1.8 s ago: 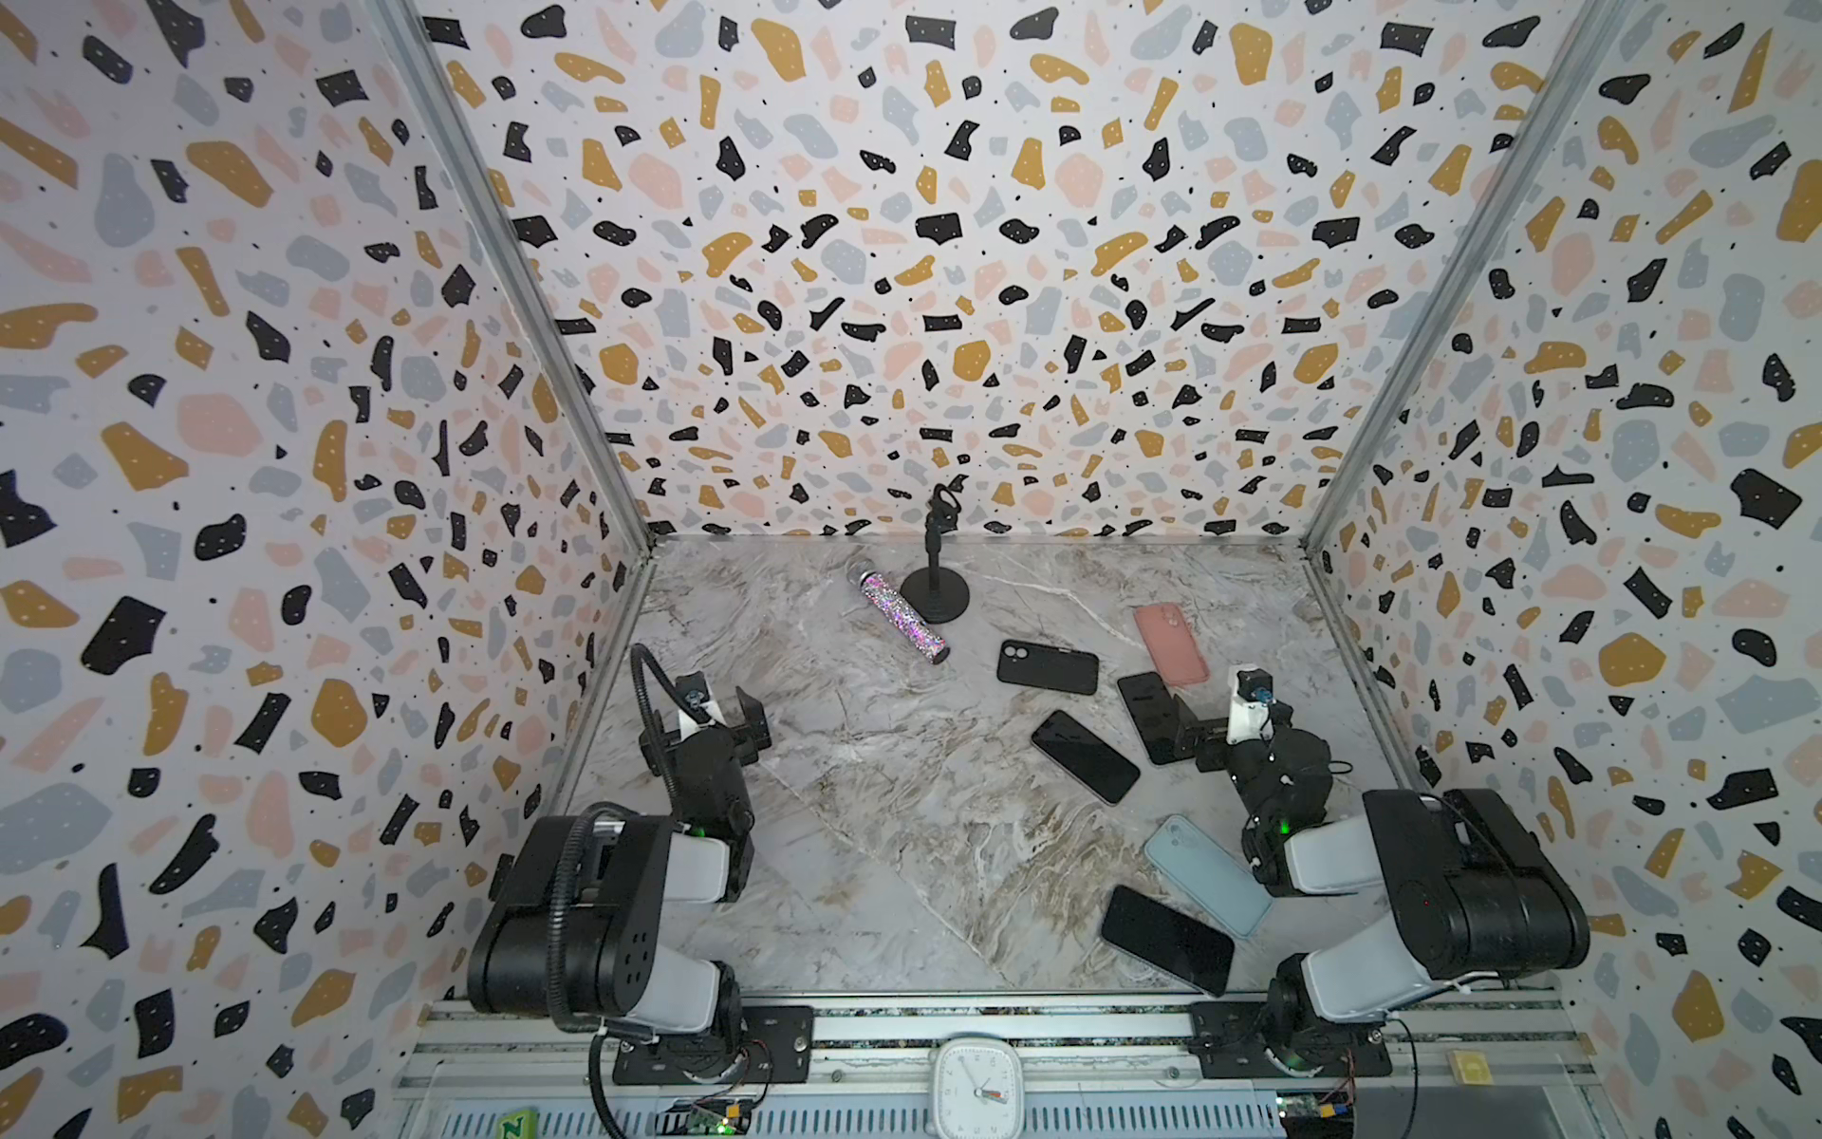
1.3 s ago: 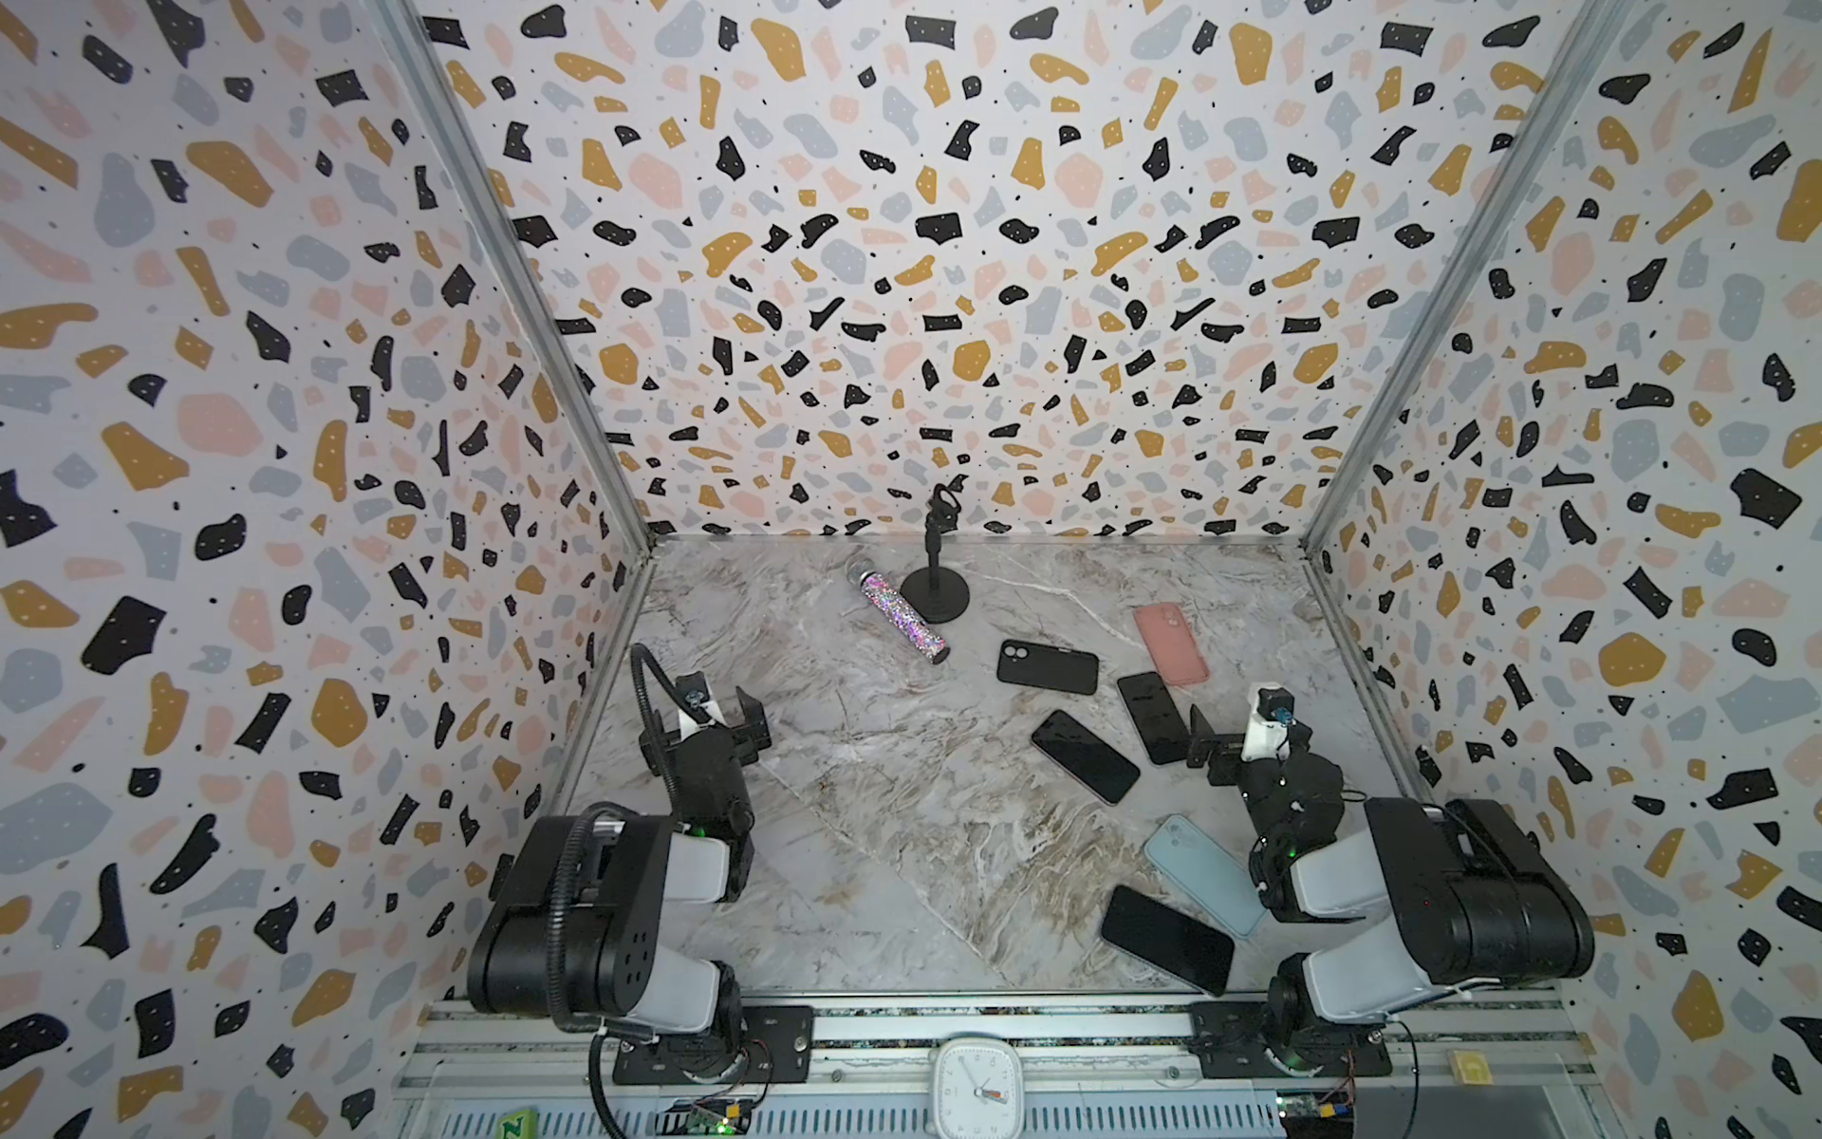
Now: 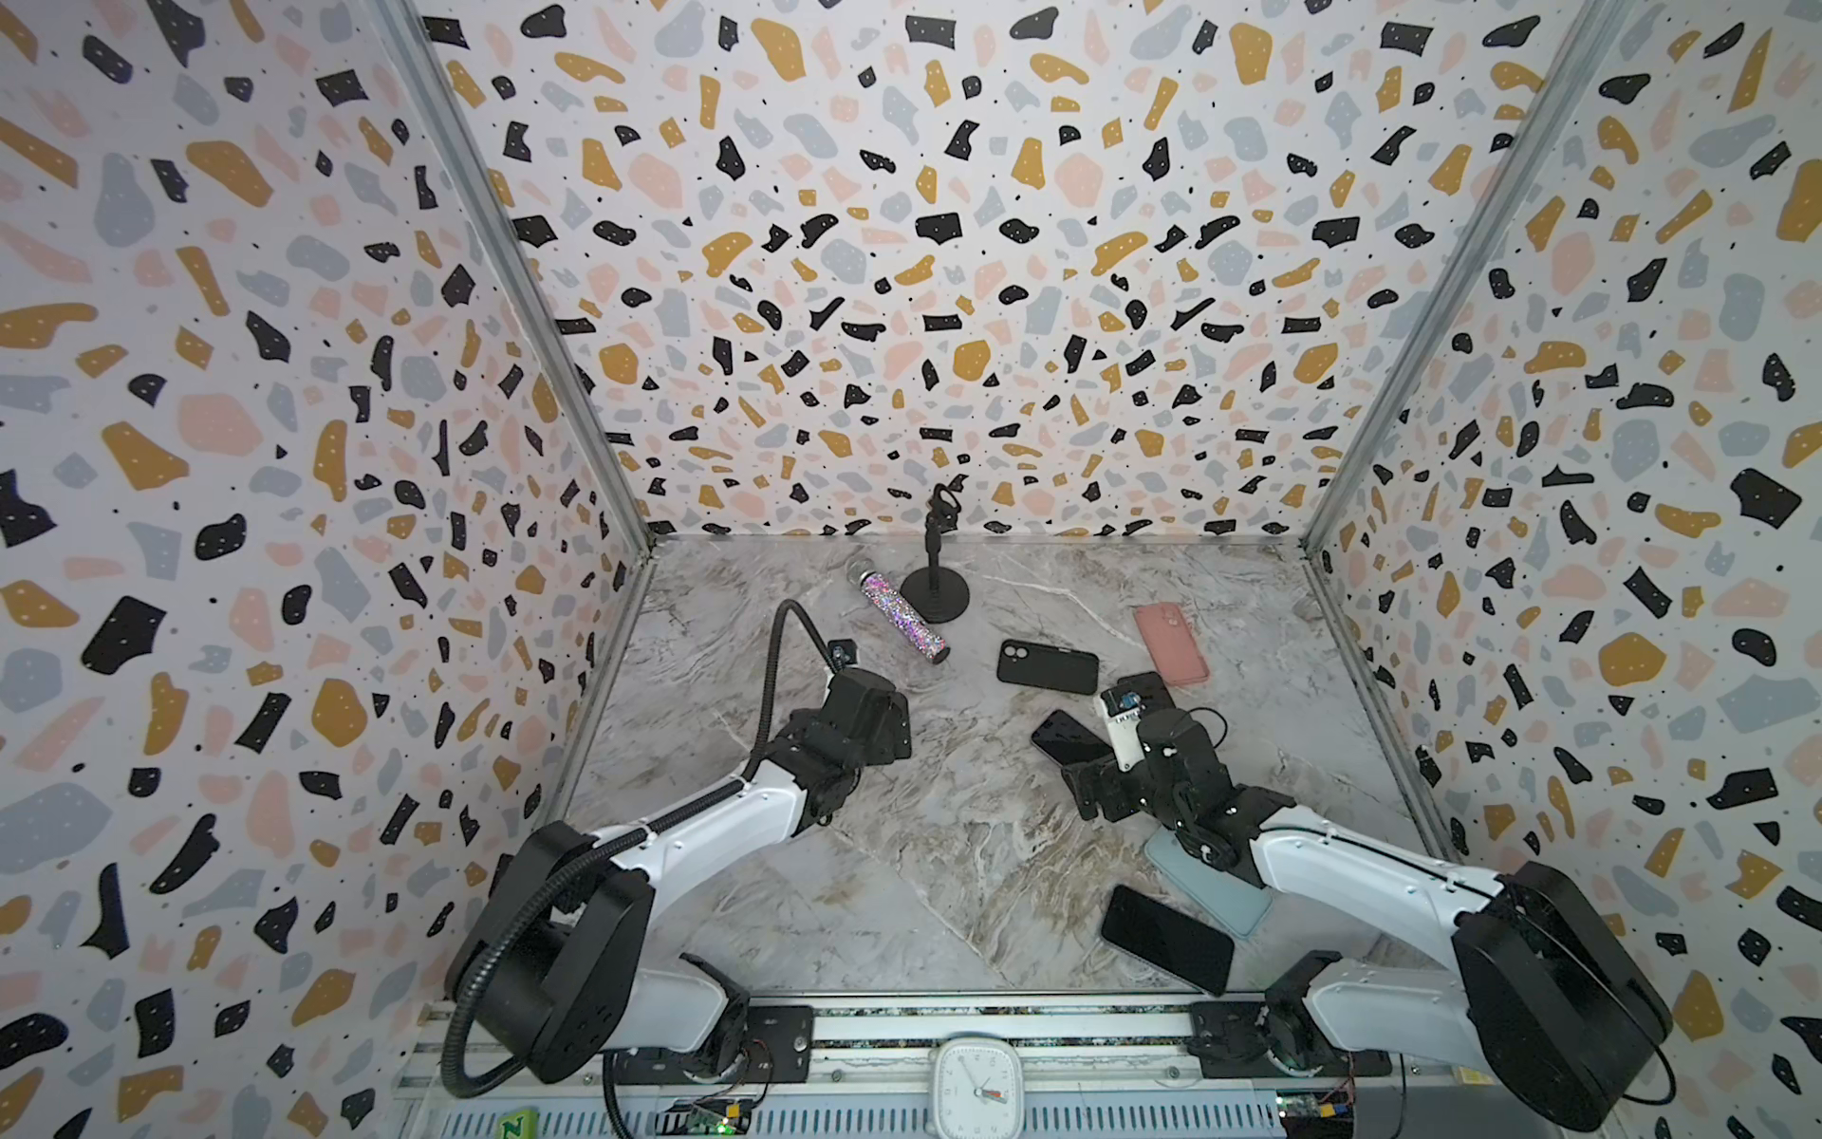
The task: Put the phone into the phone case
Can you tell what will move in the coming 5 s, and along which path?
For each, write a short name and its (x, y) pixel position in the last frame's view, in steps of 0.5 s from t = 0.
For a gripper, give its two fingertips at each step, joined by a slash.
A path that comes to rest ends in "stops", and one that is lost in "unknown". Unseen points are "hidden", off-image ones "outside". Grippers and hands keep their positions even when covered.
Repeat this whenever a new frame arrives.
robot's left gripper: (825, 719)/(894, 714) (870, 748)/(935, 748) (886, 749)/(950, 752) (895, 746)/(959, 747) (912, 735)/(975, 734) (925, 744)/(985, 740) stops
robot's right gripper: (1065, 769)/(1124, 747) (1067, 759)/(1120, 748) (1061, 762)/(1113, 750) (1063, 748)/(1111, 743) (1065, 653)/(1108, 648) (1043, 634)/(1074, 618) (1037, 653)/(1060, 636) (1037, 647)/(1047, 639) stops

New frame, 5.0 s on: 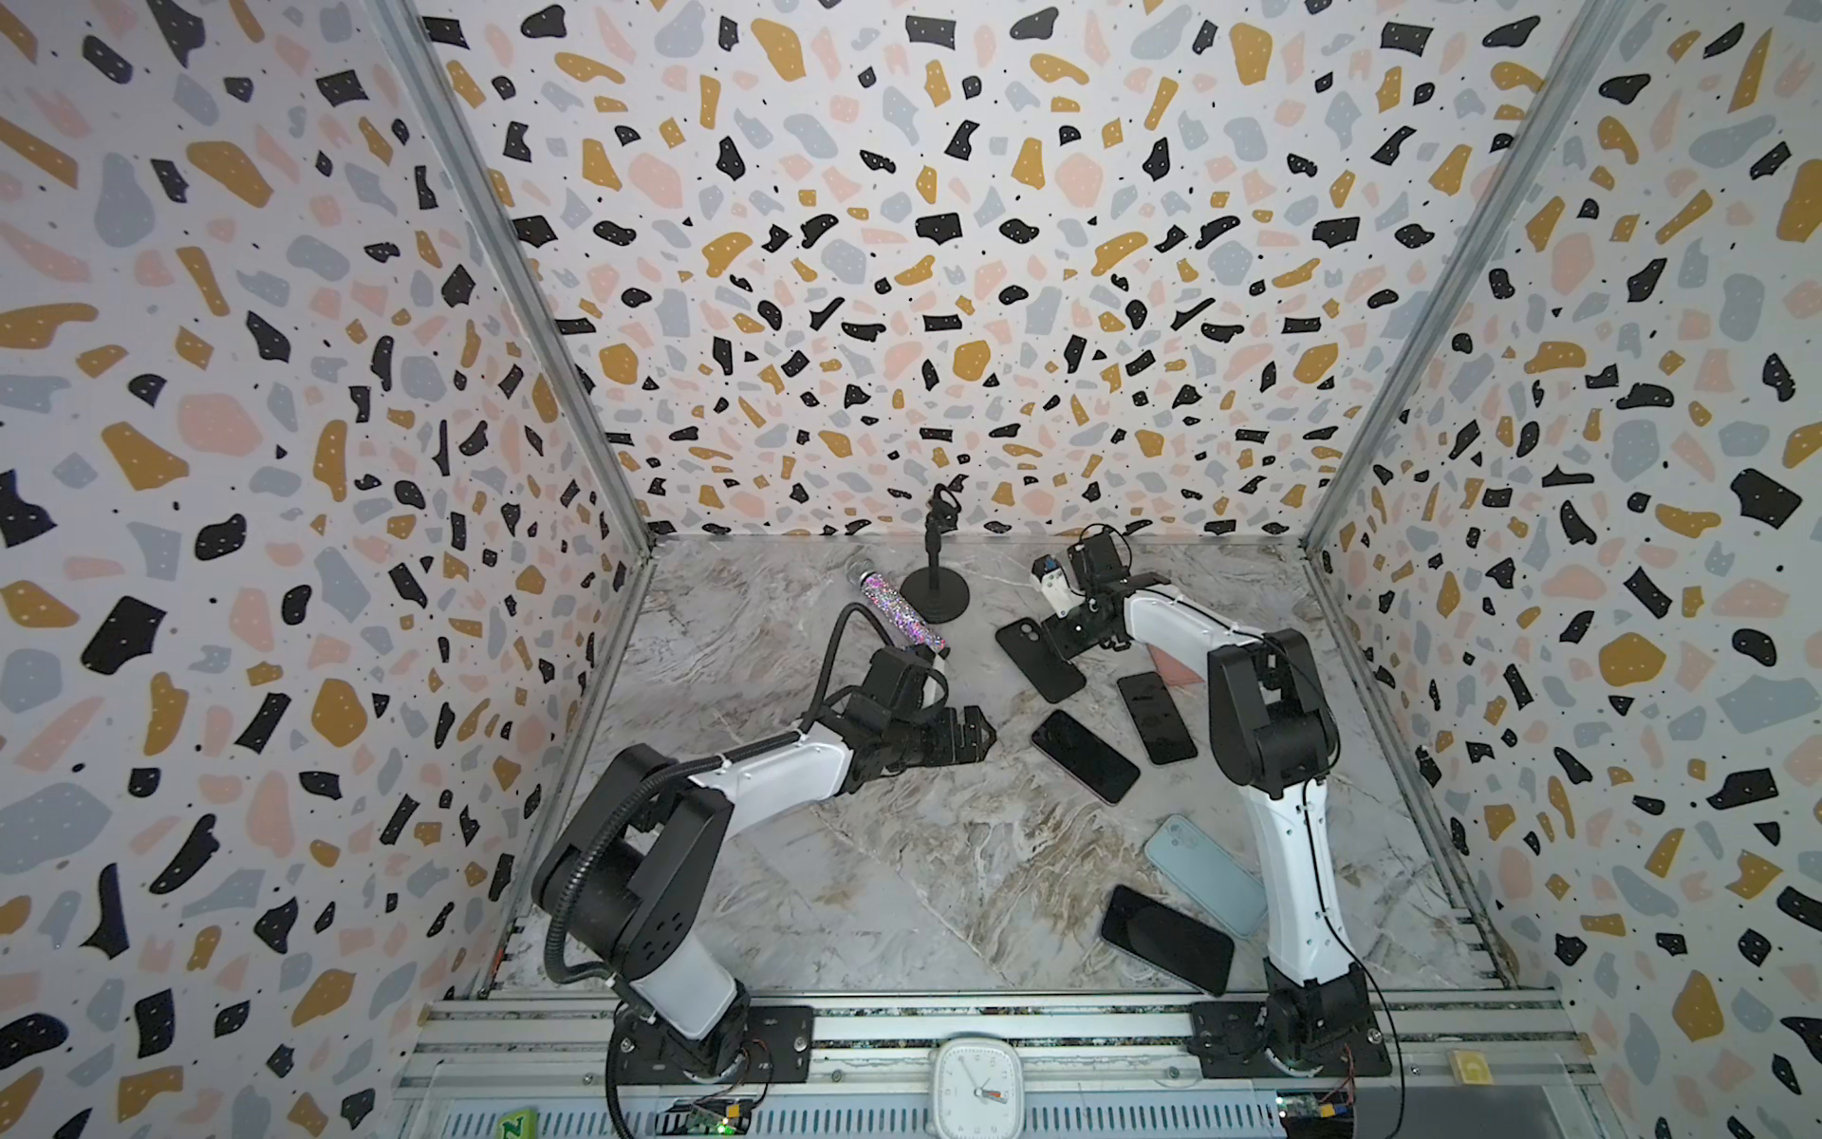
black phone case: (1039, 661) (1036, 666) (1023, 710) (1014, 797) (1003, 810) (993, 823) stops
robot's left gripper: (935, 744)/(993, 737) (928, 745)/(988, 739) (918, 727)/(978, 721) (914, 794)/(968, 781) (943, 810)/(988, 796) (943, 821)/(988, 812) (944, 847)/(978, 840) (952, 843)/(980, 836) (952, 819)/(987, 813) (969, 776)/(1020, 772) (971, 782)/(1021, 779)
robot's right gripper: (1049, 641)/(1053, 639) (1050, 636)/(1051, 635) (1040, 688)/(1041, 688) (1033, 785)/(1034, 785) (1011, 804)/(1017, 804) (1007, 823)/(1026, 821) (1029, 869)/(1044, 867) (1016, 882)/(1026, 879) (1034, 809)/(1053, 803) (1082, 763)/(1119, 752) (1075, 774)/(1127, 755)

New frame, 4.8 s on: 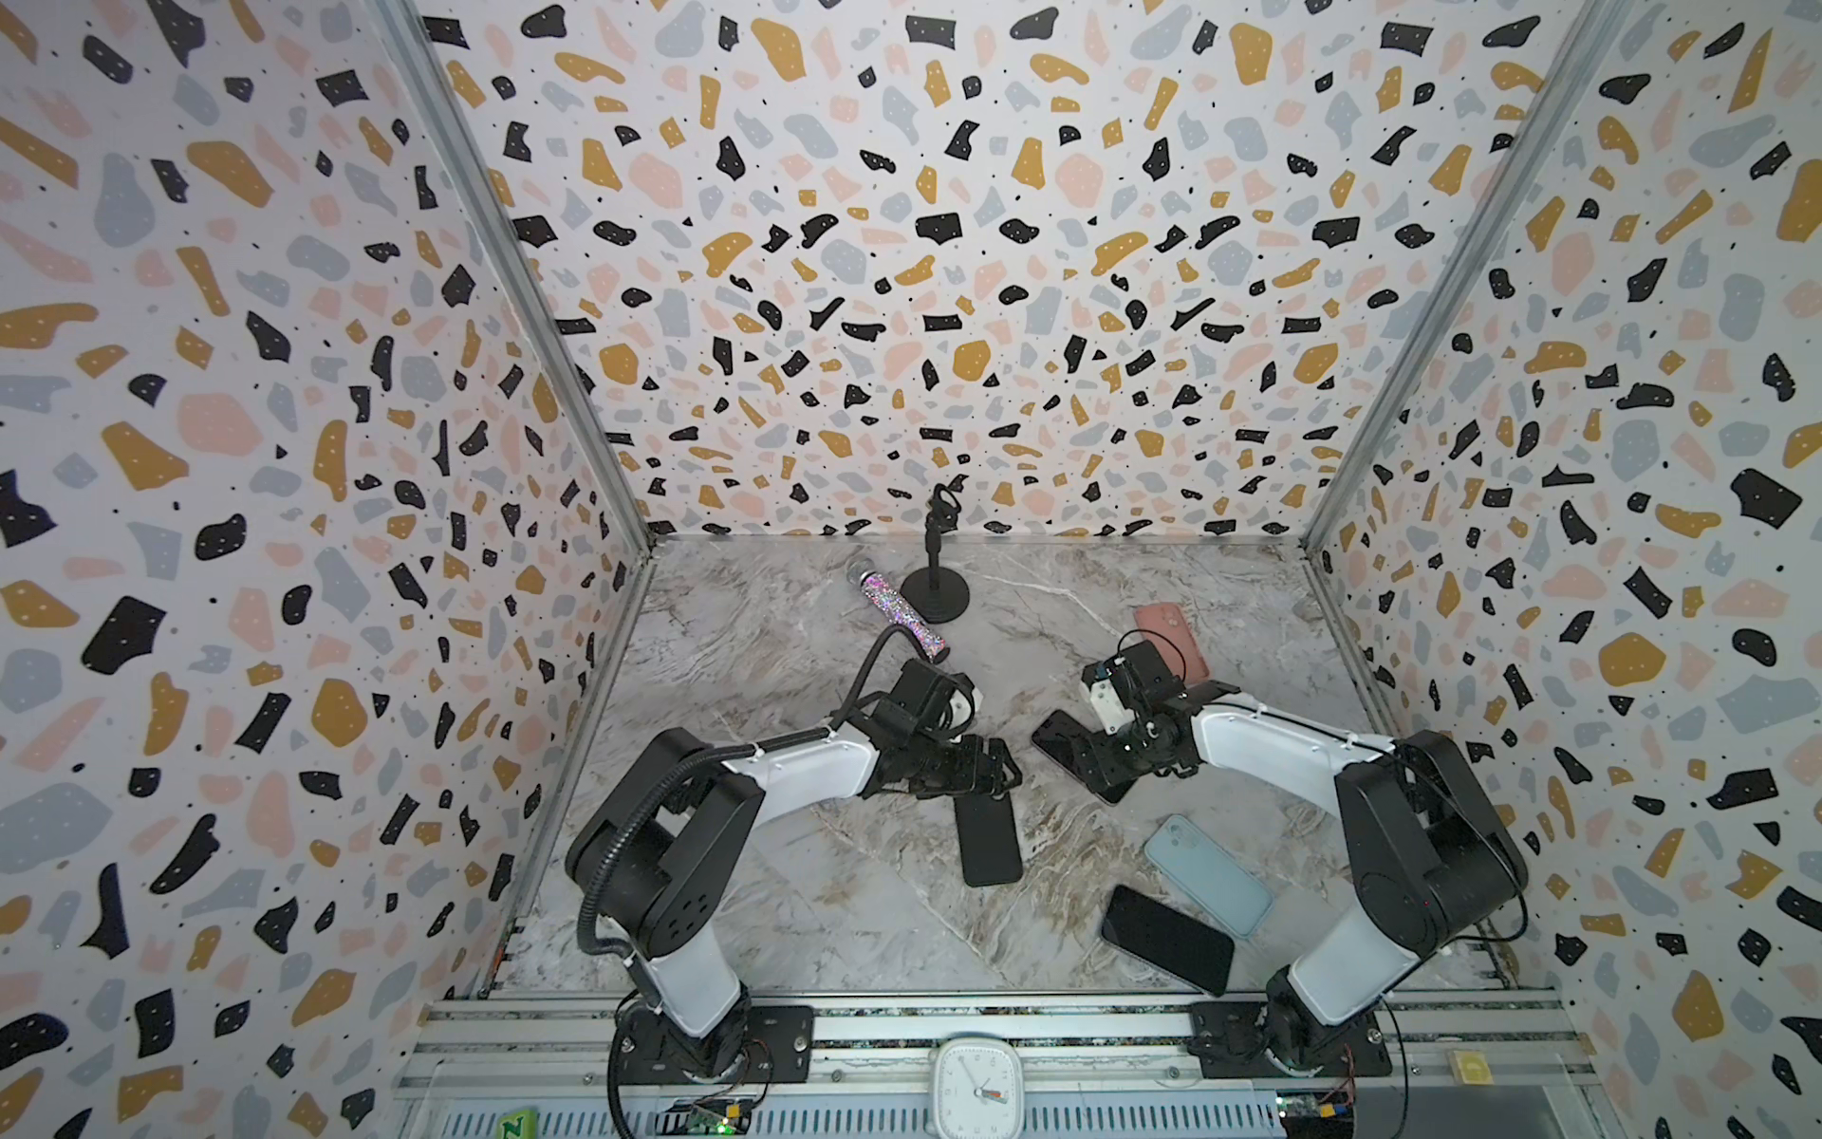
black smartphone: (1085, 755) (1085, 755) (1082, 756) (1078, 757) (1076, 757) (1066, 751) (1056, 746) (1057, 746) (1060, 746) (1062, 741) (1068, 721)
robot's left gripper: (969, 783)/(1019, 779) (972, 782)/(1022, 778) (973, 784)/(1022, 779) (972, 781)/(1022, 775) (977, 745)/(1025, 737) (995, 729)/(1033, 717) (1018, 723)/(1038, 714) (1026, 716)/(1031, 714) (1032, 710)/(1035, 709) (1033, 710)/(1034, 709) (1036, 682)/(1037, 681)
robot's right gripper: (1078, 772)/(1126, 755) (1069, 777)/(1125, 755) (1058, 787)/(1111, 763) (1068, 785)/(1117, 765) (1065, 784)/(1109, 766) (1054, 776)/(1098, 761) (1044, 773)/(1086, 759) (1044, 772)/(1085, 759) (1044, 777)/(1093, 762) (1063, 738)/(1111, 742) (1121, 725)/(1137, 757)

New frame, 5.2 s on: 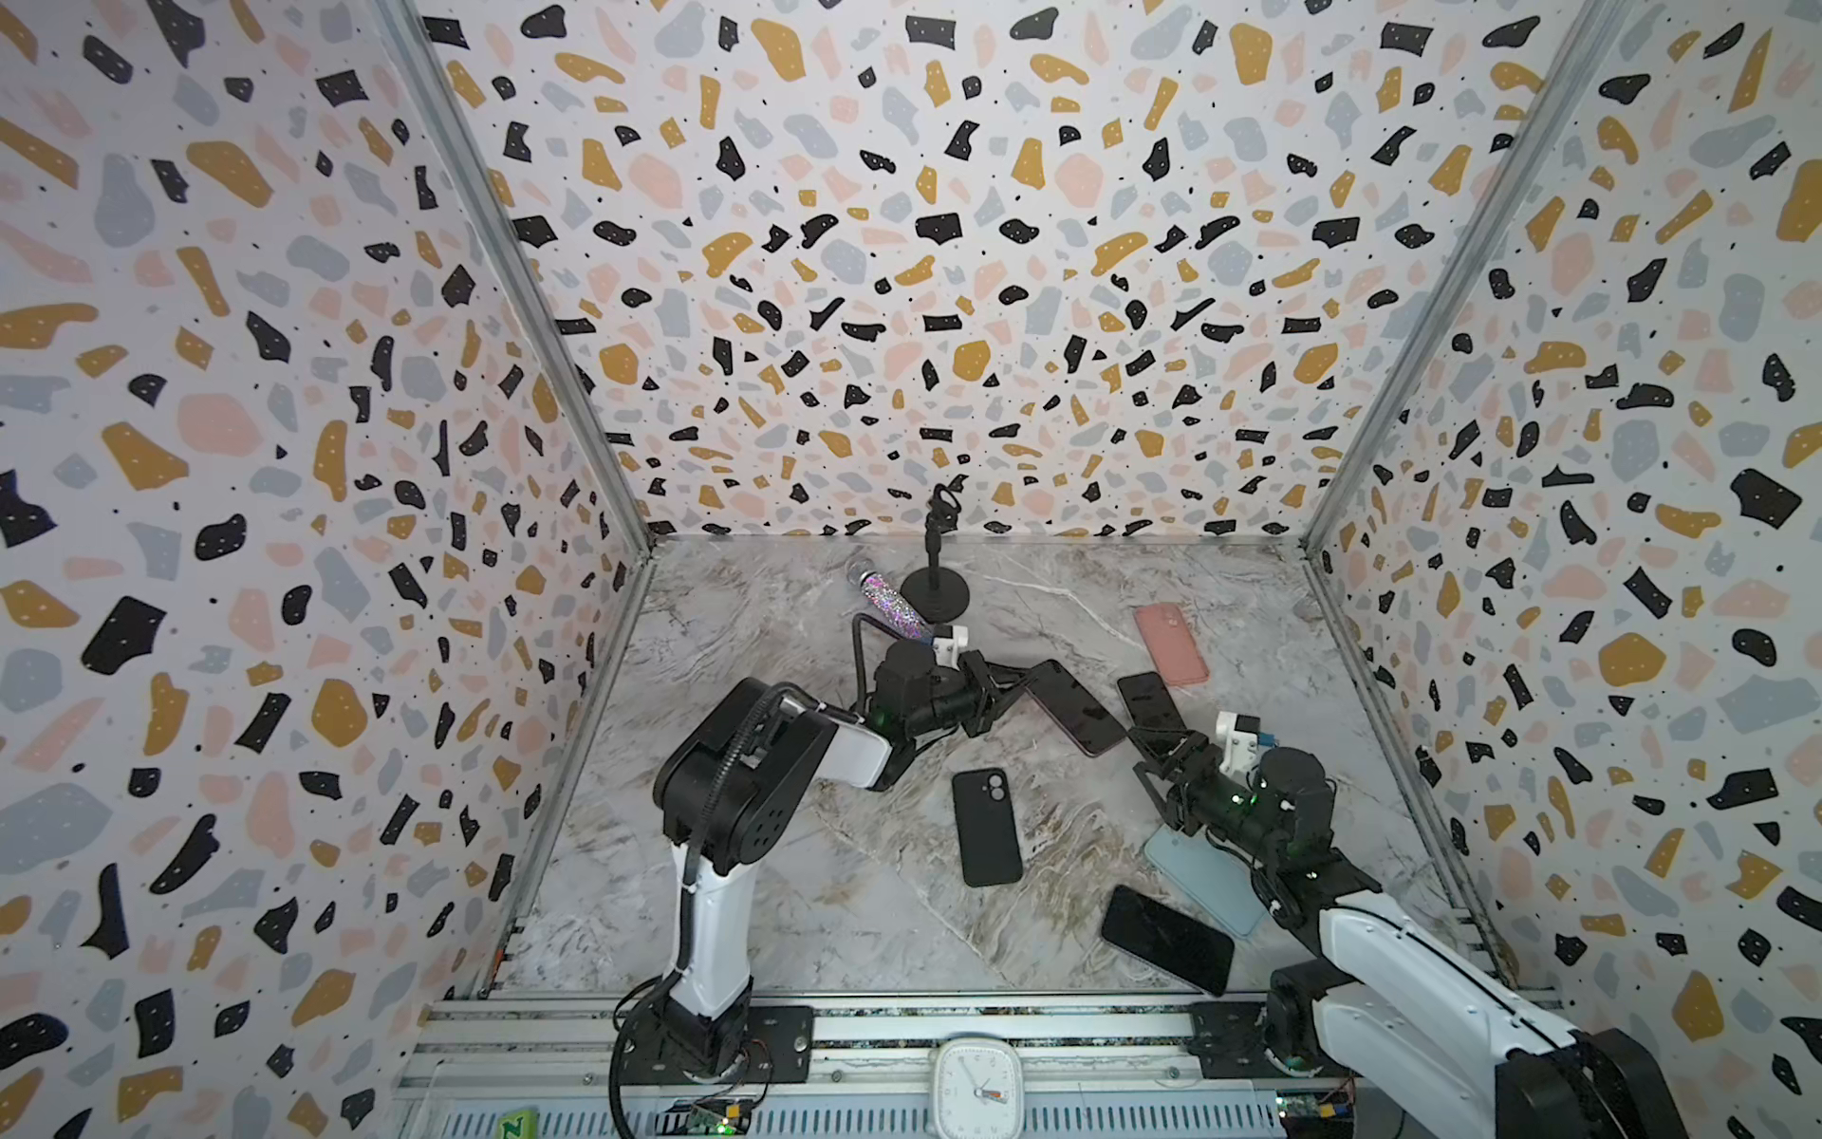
black smartphone: (1073, 706) (1076, 700) (1079, 699) (1078, 700) (1079, 711) (1083, 718) (1083, 720) (1086, 722) (1086, 723) (1071, 729) (1038, 745)
robot's left gripper: (1034, 678)/(1035, 677) (1036, 674)/(1036, 672) (1036, 674)/(1036, 672) (1035, 672)/(1036, 669) (997, 690)/(1024, 679) (946, 739)/(982, 752) (952, 764)/(982, 781) (970, 761)/(991, 774) (967, 769)/(976, 774) (937, 773)/(943, 776) (908, 766)/(914, 767)
robot's right gripper: (1132, 731)/(1136, 764) (1121, 719)/(1118, 746) (1111, 720)/(1109, 730) (1111, 723)/(1110, 727) (1117, 734)/(1117, 738) (1119, 743)/(1119, 747) (1123, 742)/(1123, 746) (1123, 744)/(1123, 747) (1126, 745)/(1126, 748) (1121, 748)/(1121, 751) (1084, 755)/(1084, 758)

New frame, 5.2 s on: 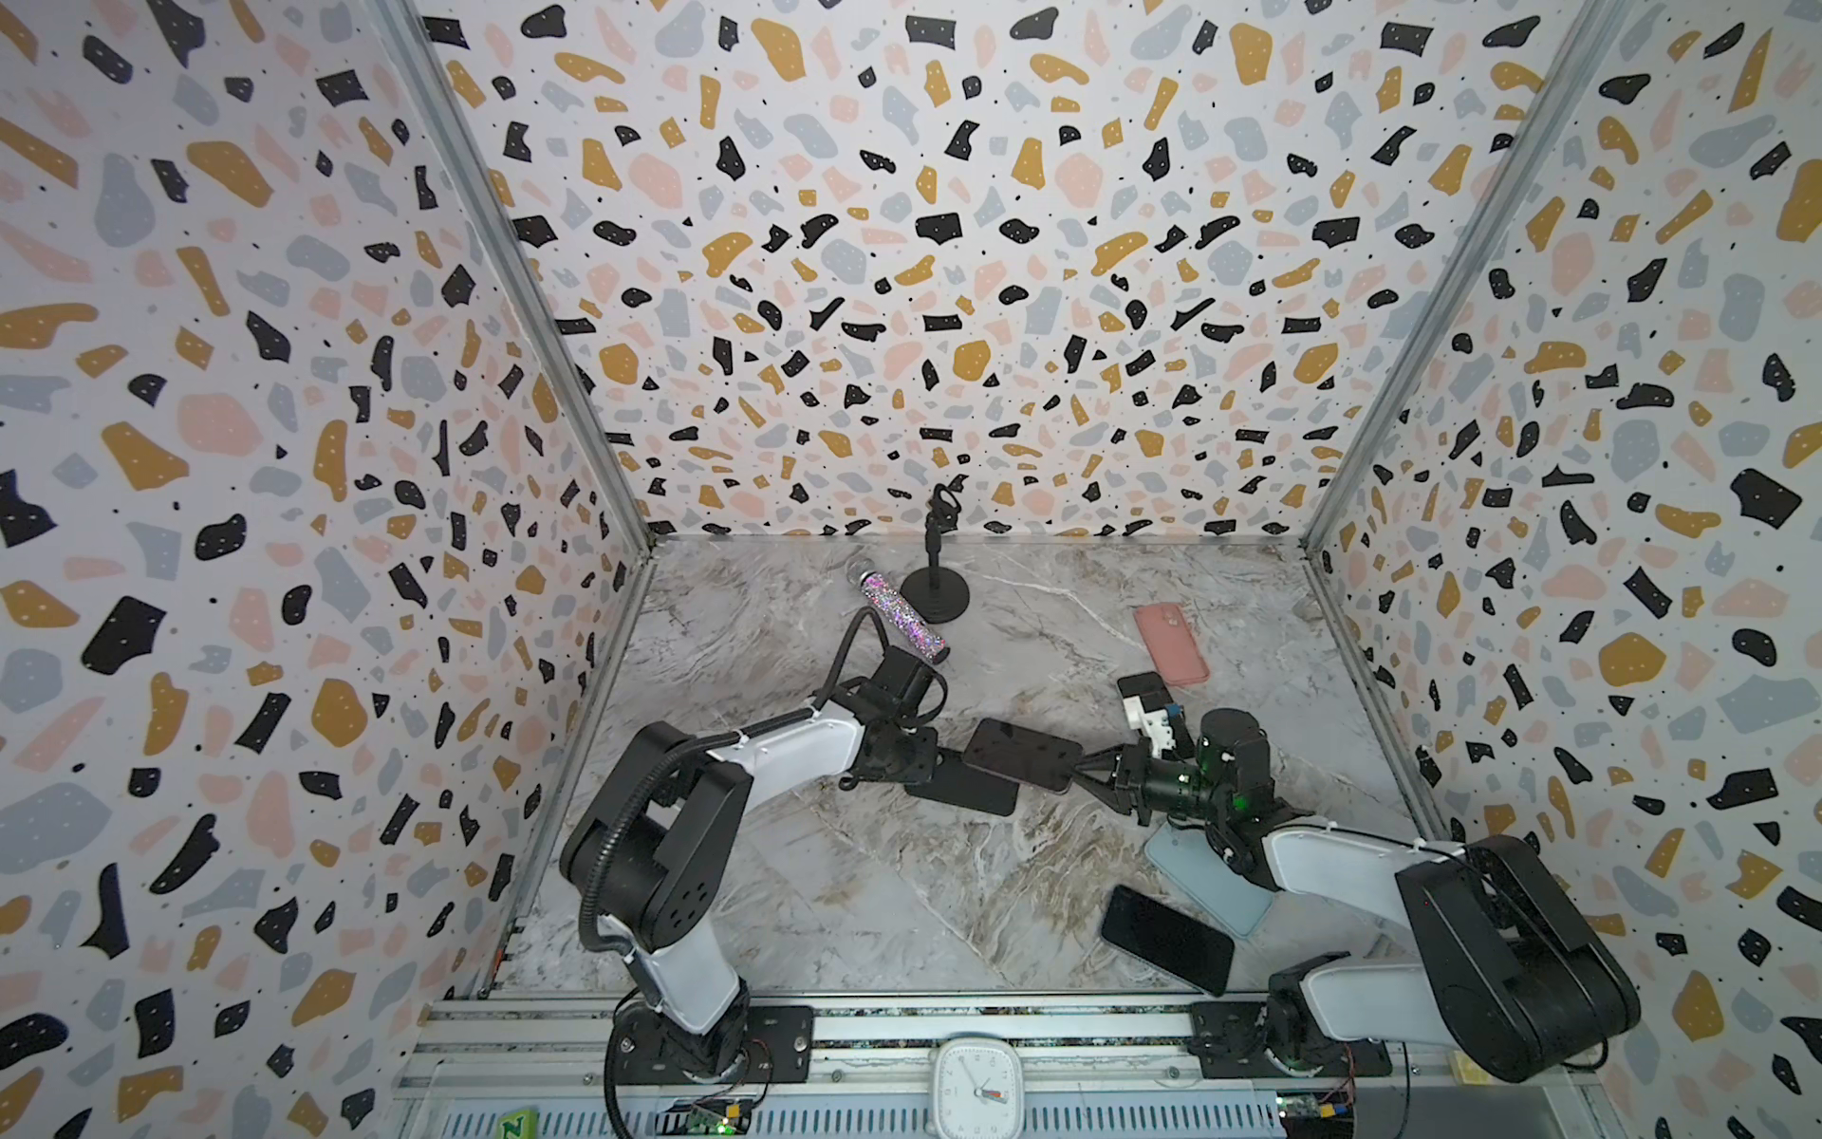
black smartphone: (1022, 752) (1003, 759) (981, 771) (974, 769) (971, 771) (968, 772) stops
robot's right gripper: (1064, 765)/(1065, 768) (1041, 769)/(1042, 771) (1022, 779)/(1024, 782) (1017, 773)/(1019, 776) (1013, 776)/(1015, 779) (1010, 779)/(1012, 781) (1006, 781)/(1008, 784) (1003, 784)/(1005, 787) stops

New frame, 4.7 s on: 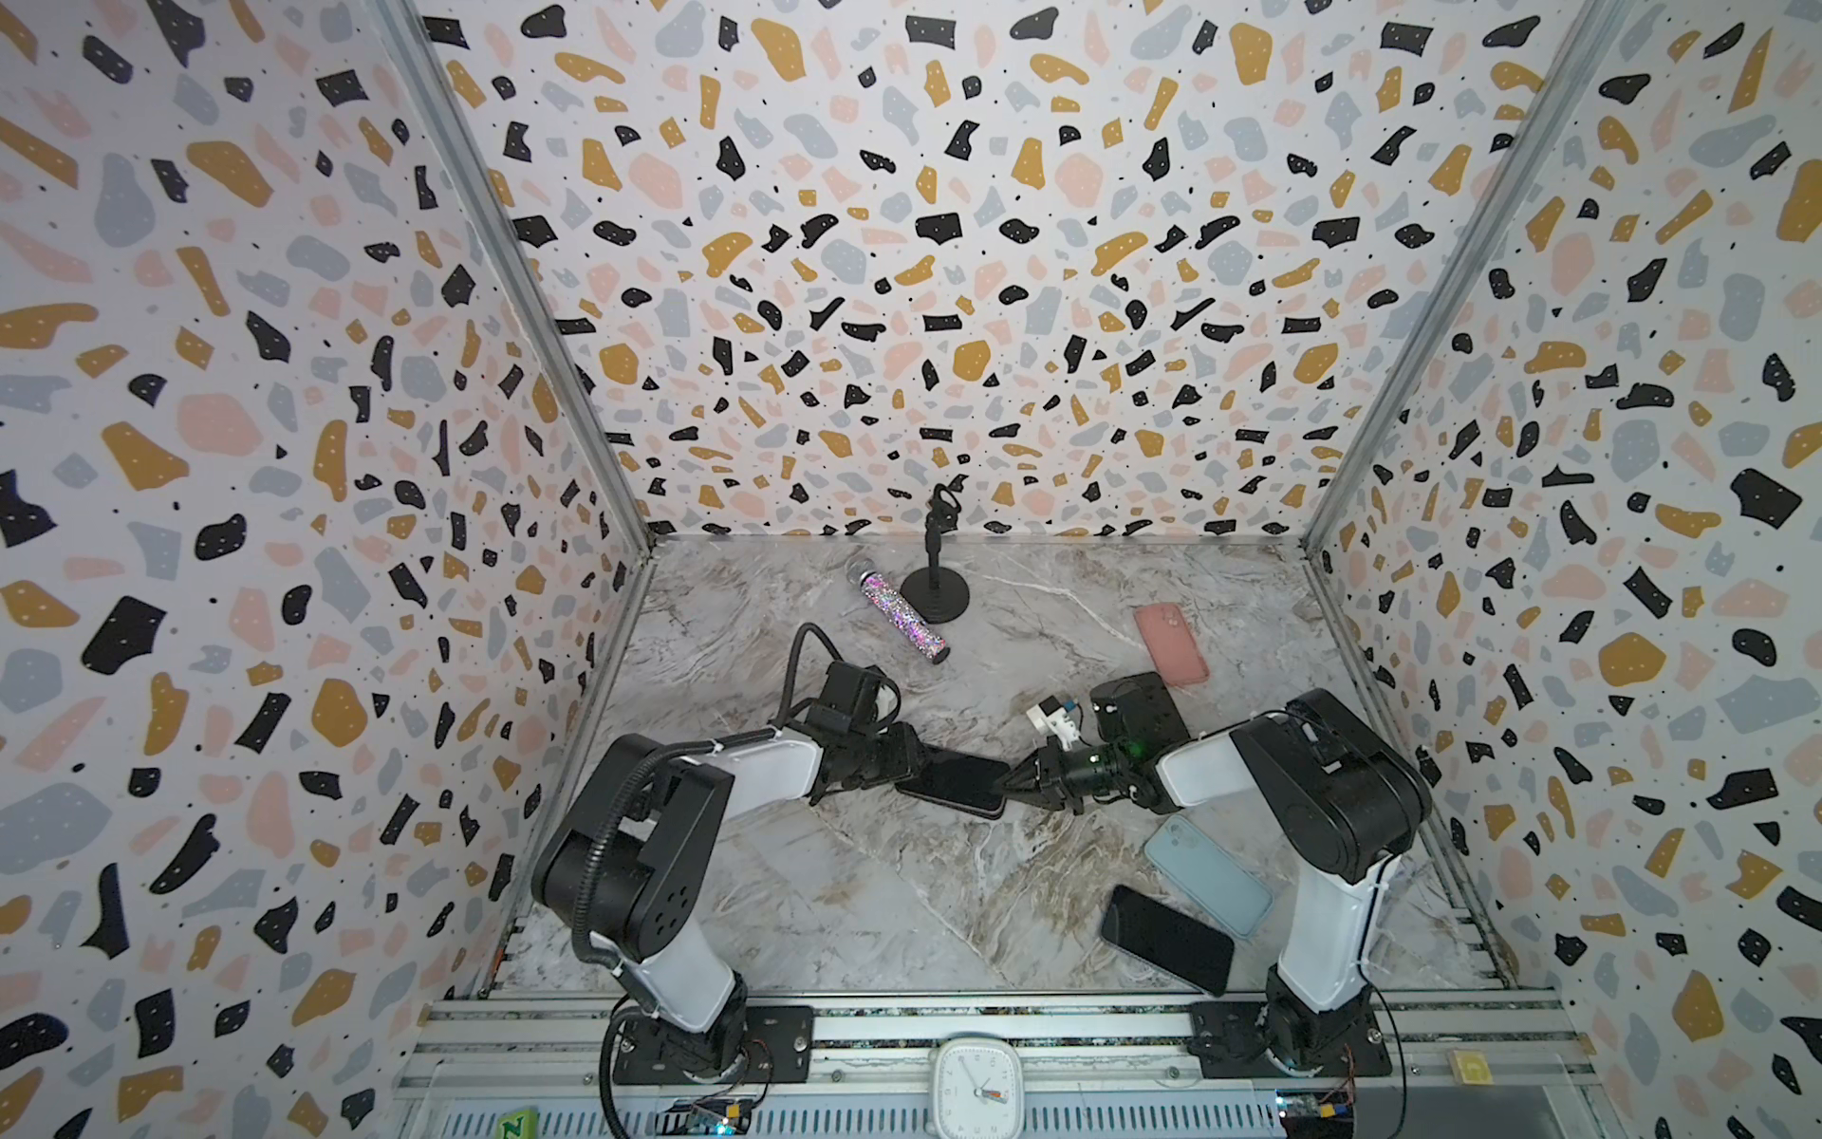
robot's right gripper: (994, 789)/(996, 792) (993, 787)/(996, 790) (994, 787)/(1010, 795) (998, 777)/(1024, 782) (1009, 780)/(1030, 782) (1013, 791)/(1029, 791) stops

